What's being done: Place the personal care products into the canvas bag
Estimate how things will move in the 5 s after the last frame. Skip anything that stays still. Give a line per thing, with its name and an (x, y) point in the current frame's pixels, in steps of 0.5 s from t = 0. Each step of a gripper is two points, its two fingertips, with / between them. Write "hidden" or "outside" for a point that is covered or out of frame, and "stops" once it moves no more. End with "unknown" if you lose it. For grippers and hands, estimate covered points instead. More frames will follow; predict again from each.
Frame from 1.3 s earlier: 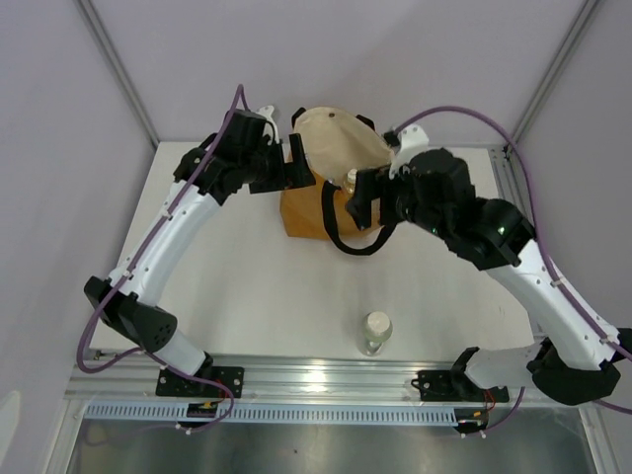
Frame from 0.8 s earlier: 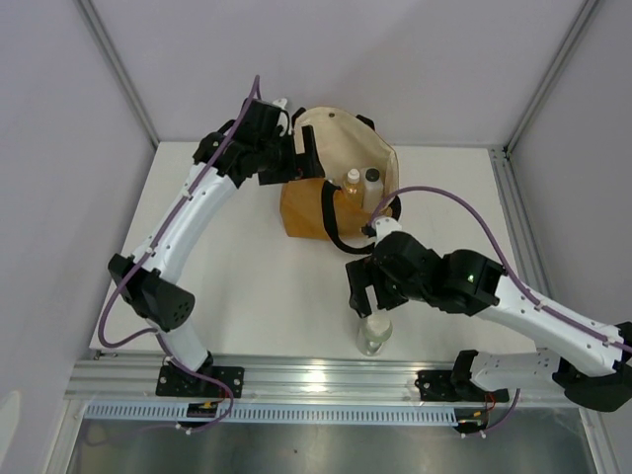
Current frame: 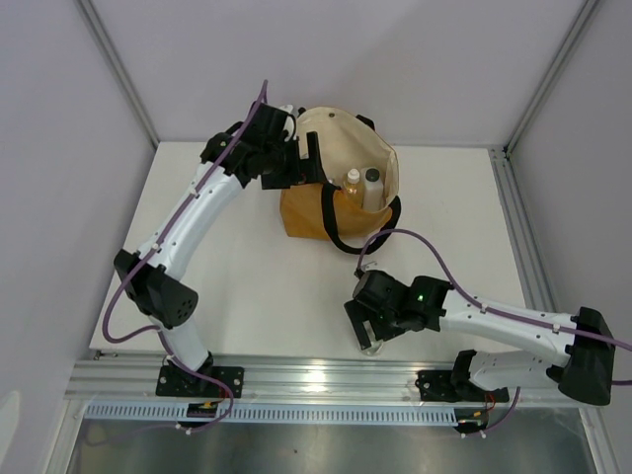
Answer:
clear bottle with white cap: (374, 333) (371, 330) (357, 281) (370, 212) (375, 185) (364, 192) (363, 198) (363, 201) (362, 202) (362, 205) (360, 208)
robot's left gripper: (291, 186)/(325, 181) (292, 187)/(326, 182) (301, 185)/(319, 183) (294, 174)/(328, 168) (299, 178)/(328, 173) (299, 202)/(305, 201) (298, 203)/(303, 202) (298, 203)/(303, 202) (294, 203)/(309, 201) stops
robot's right gripper: (361, 341)/(393, 327) (354, 334)/(378, 324) (352, 292)/(380, 280) (366, 193)/(398, 185) (361, 162)/(391, 154) (350, 196)/(375, 187) (343, 189)/(367, 181) (342, 198)/(364, 190) stops

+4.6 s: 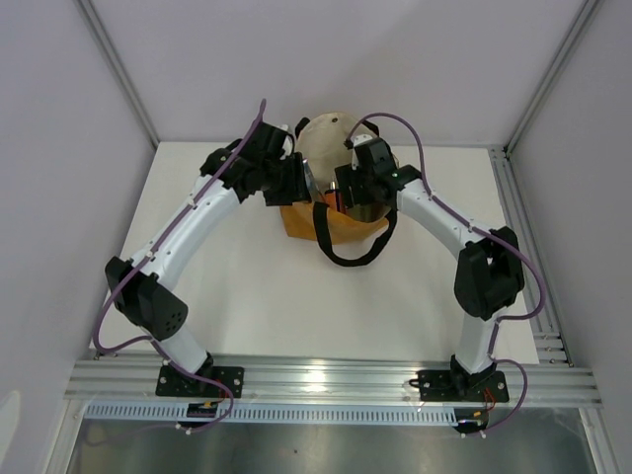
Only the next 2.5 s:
robot's left gripper: (292, 203)/(310, 200) (292, 203)/(311, 200) (289, 200)/(312, 196) (283, 190)/(318, 183) (273, 190)/(305, 188) (275, 196)/(305, 196)
robot's right gripper: (346, 201)/(369, 194) (343, 194)/(371, 187) (343, 171)/(373, 164) (351, 141)/(387, 136) (389, 170)/(428, 175) (398, 177)/(436, 188)

